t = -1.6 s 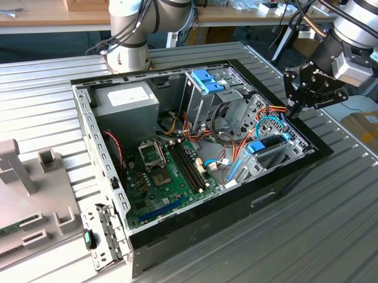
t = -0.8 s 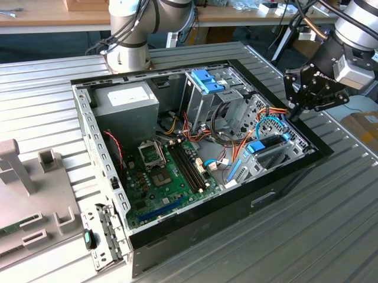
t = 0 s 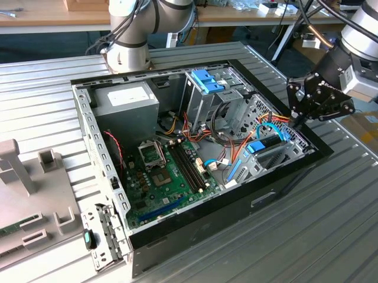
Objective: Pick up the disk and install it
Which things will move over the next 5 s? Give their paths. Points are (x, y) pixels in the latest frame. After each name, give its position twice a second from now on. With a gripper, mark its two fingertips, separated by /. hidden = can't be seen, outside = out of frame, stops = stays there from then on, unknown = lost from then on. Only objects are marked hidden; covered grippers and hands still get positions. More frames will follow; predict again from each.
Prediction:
gripper: (293, 125)/(296, 126) (291, 126)/(294, 127) (290, 127)/(293, 128) (291, 127)/(294, 128) (291, 127)/(294, 129) (288, 128)/(291, 130) (284, 130)/(287, 132) (284, 130)/(287, 132) (283, 131)/(286, 133) (283, 131)/(286, 133) (280, 132)/(283, 134)

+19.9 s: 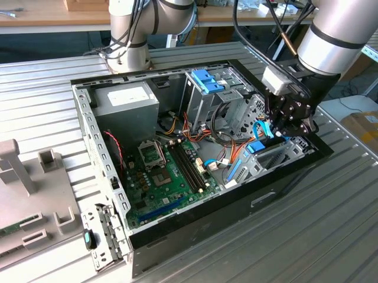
gripper: (271, 136)/(273, 139) (271, 137)/(272, 139) (270, 135)/(274, 140) (276, 127)/(280, 132) (279, 122)/(283, 128) (279, 122)/(283, 127) (279, 122)/(283, 127) (280, 122)/(284, 127) (281, 123)/(285, 128) (278, 127)/(283, 132) (279, 127)/(284, 132)

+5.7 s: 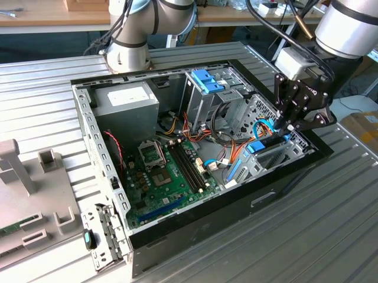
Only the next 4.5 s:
gripper: (279, 129)/(284, 134) (278, 130)/(282, 136) (277, 133)/(281, 138) (277, 133)/(281, 138) (278, 134)/(279, 136) (277, 133)/(279, 135) (275, 134)/(277, 136) stops

